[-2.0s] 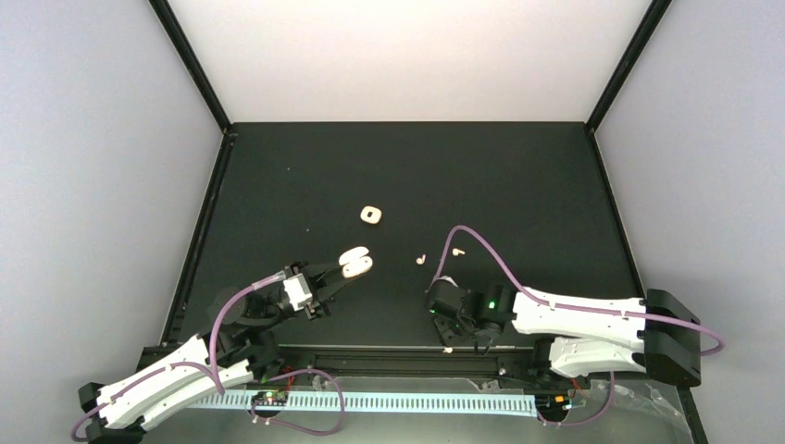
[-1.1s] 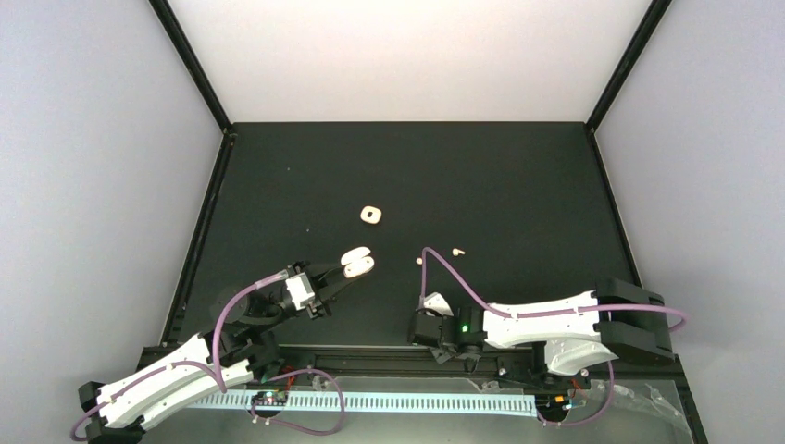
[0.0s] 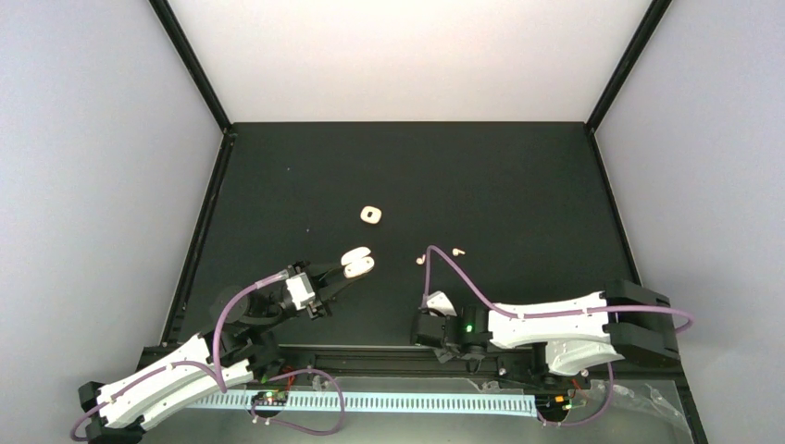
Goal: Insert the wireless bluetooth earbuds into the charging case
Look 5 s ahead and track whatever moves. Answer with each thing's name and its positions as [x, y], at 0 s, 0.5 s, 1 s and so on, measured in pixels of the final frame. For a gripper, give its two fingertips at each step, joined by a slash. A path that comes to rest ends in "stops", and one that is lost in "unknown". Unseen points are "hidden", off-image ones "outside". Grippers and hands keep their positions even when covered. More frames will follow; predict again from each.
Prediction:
white earbud: hidden [449, 350] hidden hidden hidden hidden hidden hidden hidden hidden [424, 198]
right gripper: [442, 356]/[453, 351] [445, 347]/[457, 346] [446, 352]/[457, 348] [443, 355]/[454, 351] [442, 354]/[452, 351] [444, 352]/[453, 351] [445, 350]/[452, 350] [444, 349]/[451, 349] [445, 337]/[450, 338] [458, 316]/[462, 316] [470, 305]/[474, 306]

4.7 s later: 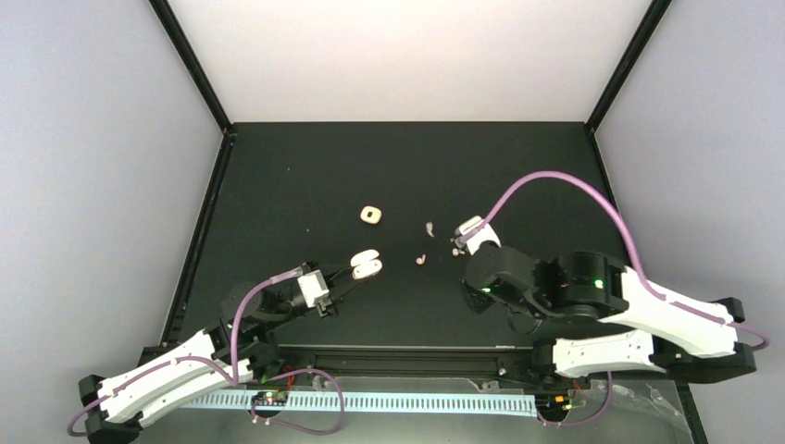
white charging case: [365, 264] [354, 260] [341, 258] [337, 255] [335, 253] [343, 253] [339, 248] [340, 248] [340, 248] [336, 247] [329, 244]
white earbud: [429, 229] [421, 177] [418, 159] [418, 159] [418, 159] hidden [418, 159] [418, 159] hidden hidden [418, 159]
left gripper: [362, 264]/[369, 277] [349, 260]/[357, 274] [336, 258]/[345, 271] [332, 256]/[342, 269] [330, 254]/[340, 267] [338, 253]/[347, 265] [334, 248]/[345, 259] [335, 248]/[346, 259] [335, 248]/[346, 259] [331, 247]/[343, 258] [324, 244]/[336, 255]
right gripper: [472, 308]/[476, 308] [469, 303]/[473, 305] [448, 263]/[456, 266] [441, 242]/[447, 249] [437, 229]/[440, 238] [413, 186]/[416, 197] [413, 154]/[421, 166] [412, 148]/[421, 160] [413, 156]/[421, 164] [423, 183]/[428, 192] [443, 250]/[449, 259]

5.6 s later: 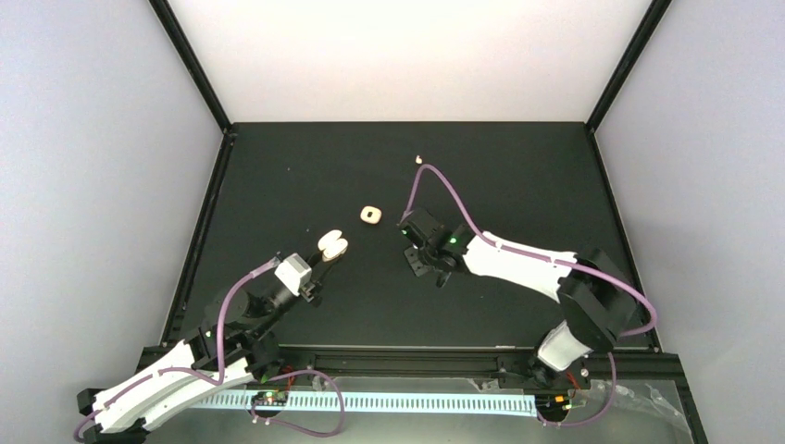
right gripper: [415, 262]/[422, 272] [411, 264]/[418, 273] [408, 264]/[417, 274] [406, 253]/[415, 261] [405, 241]/[417, 247] [407, 244]/[418, 250] [410, 248]/[420, 253] [410, 250]/[420, 255] [409, 229]/[420, 234] [400, 235]/[413, 239] [401, 241]/[413, 244]

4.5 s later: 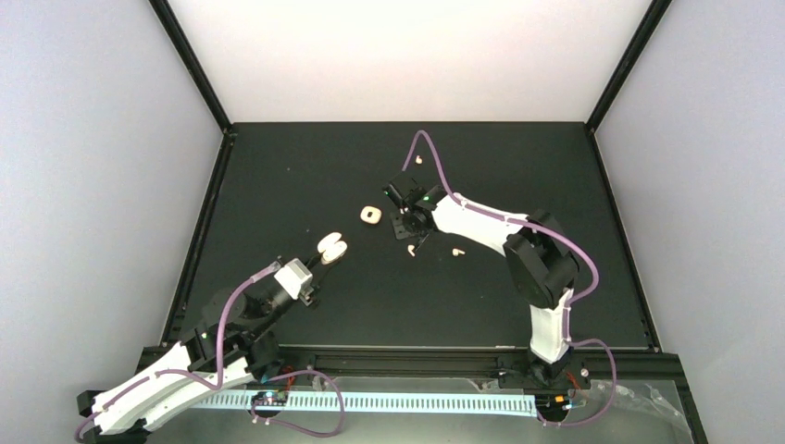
white charging case: [331, 248] [332, 248] [332, 249] [332, 249] [334, 250] [334, 250] [340, 248] [369, 233] [405, 204] [426, 191] [427, 191]
white earbud: [411, 250] [411, 250] [411, 250] [411, 250] [410, 250] [411, 246] [411, 222] [420, 197] [429, 186] stops
left gripper: [326, 248]/[337, 260] [327, 248]/[338, 261] [328, 249]/[339, 261] [328, 249]/[339, 261] [329, 250]/[340, 261] [329, 250]/[340, 261] [336, 248]/[346, 260] [365, 233]/[375, 247] [402, 204]/[412, 219] [423, 193]/[433, 207] [426, 192]/[435, 207]
right gripper: [400, 235]/[412, 239] [401, 241]/[413, 245] [403, 245]/[415, 249] [403, 246]/[415, 249] [406, 248]/[413, 249] [407, 244]/[414, 244] [408, 220]/[415, 220] [421, 191]/[423, 196] [430, 178]/[430, 184] [437, 177]/[435, 183] [437, 179]/[434, 185]

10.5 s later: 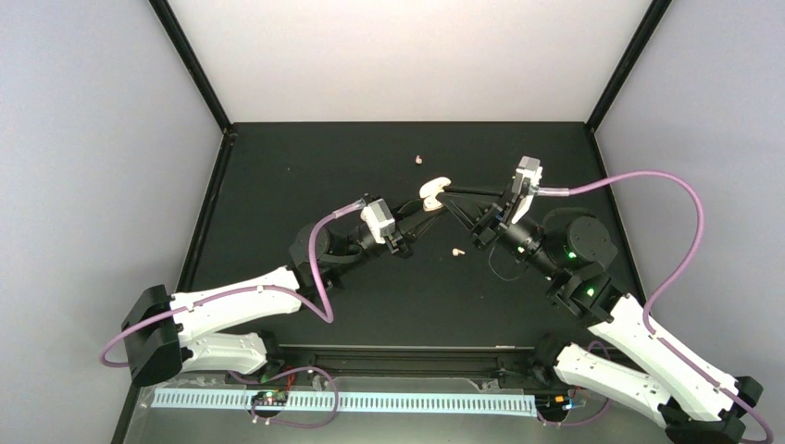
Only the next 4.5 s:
white charging case: [434, 194] [435, 196] [433, 211] [399, 252] [424, 217] [448, 206] stops
white earbud: [439, 194] [440, 195] [450, 196] [511, 214] [479, 212] [448, 207] [447, 207] stops
left gripper: [432, 196]/[442, 211] [433, 200]/[443, 215] [431, 211]/[439, 226] [393, 245]/[402, 261] [420, 215]/[429, 230] [446, 206]/[454, 222] stops
right gripper: [443, 189]/[439, 196] [444, 191]/[440, 197] [455, 191]/[451, 199] [520, 206]/[515, 217] [487, 204]/[481, 215] [454, 202]/[449, 211] stops

